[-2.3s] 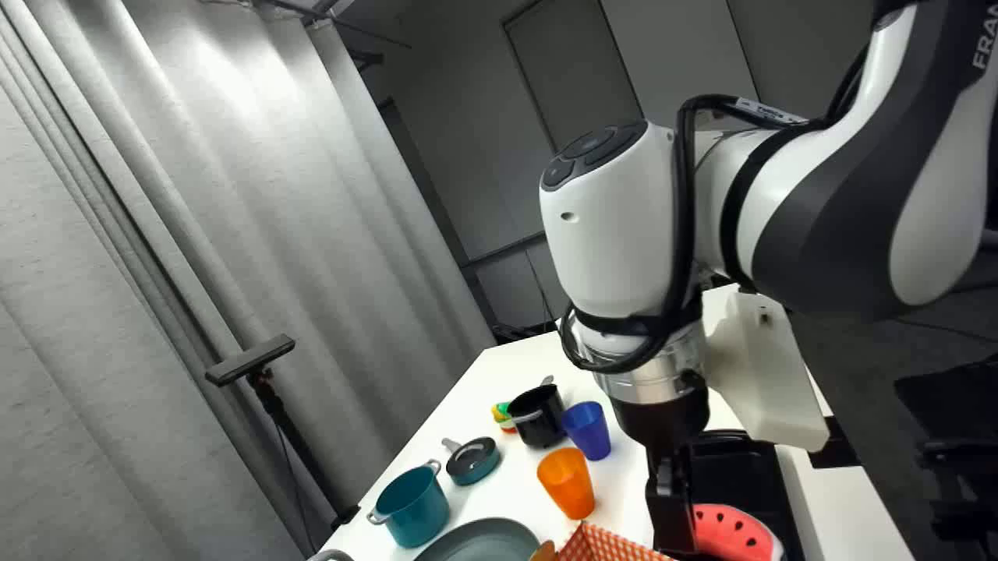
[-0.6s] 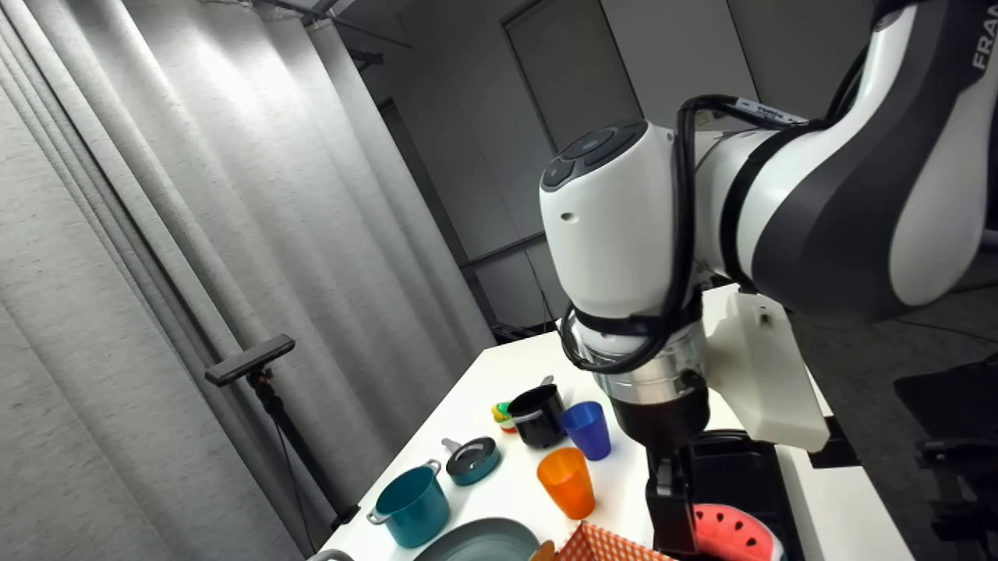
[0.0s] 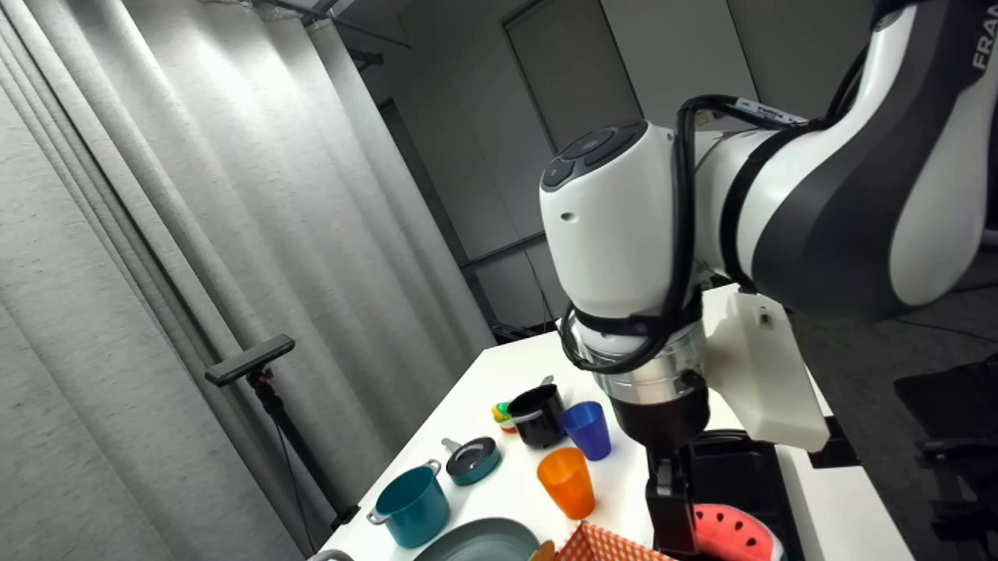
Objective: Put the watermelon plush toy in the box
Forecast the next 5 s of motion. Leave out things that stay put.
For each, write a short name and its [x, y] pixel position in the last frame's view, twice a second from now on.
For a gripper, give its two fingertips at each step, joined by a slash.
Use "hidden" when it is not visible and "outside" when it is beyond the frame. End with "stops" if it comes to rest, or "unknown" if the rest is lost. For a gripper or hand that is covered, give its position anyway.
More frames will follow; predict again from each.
gripper: [682, 458]/[686, 542] [682, 458]/[686, 542] [682, 458]/[686, 542] [682, 458]/[686, 542] [682, 458]/[686, 542] [682, 458]/[686, 542] [693, 462]/[690, 545] [704, 458]/[695, 532] [717, 474]/[707, 545] [730, 489]/[718, 557] [725, 523]/[719, 555]

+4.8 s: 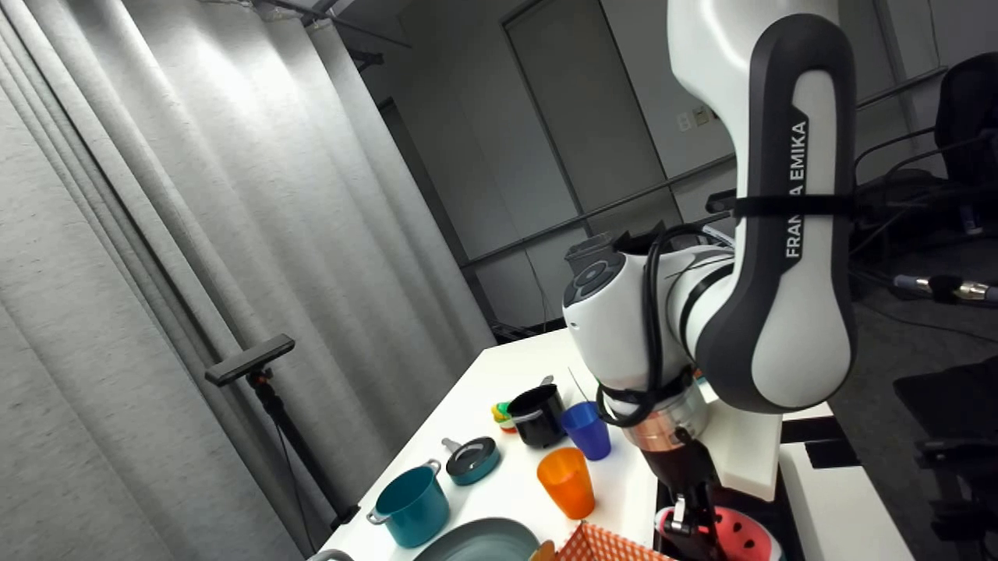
watermelon plush toy: [722, 535] [709, 537] [672, 513] [629, 528] [586, 543] [552, 555] hidden hidden hidden hidden hidden
gripper: [729, 511]/[720, 559] [720, 533]/[718, 543] [680, 508]/[679, 514] [604, 471]/[603, 476] [564, 510]/[562, 516] outside outside outside [591, 545]/outside [604, 530]/outside [624, 510]/outside

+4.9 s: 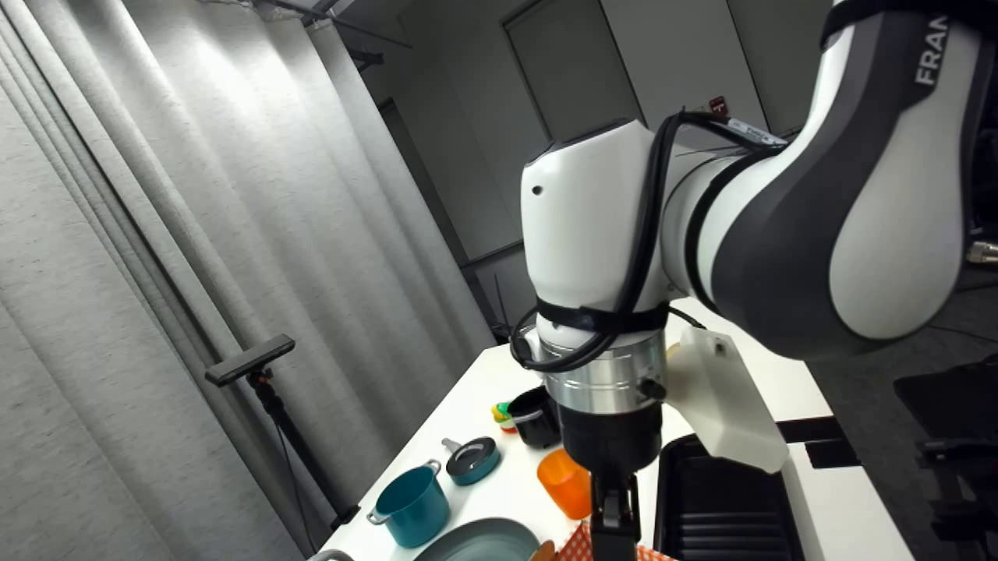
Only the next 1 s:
gripper: [622, 512]/outside [631, 491]/outside [639, 460]/[633, 531]

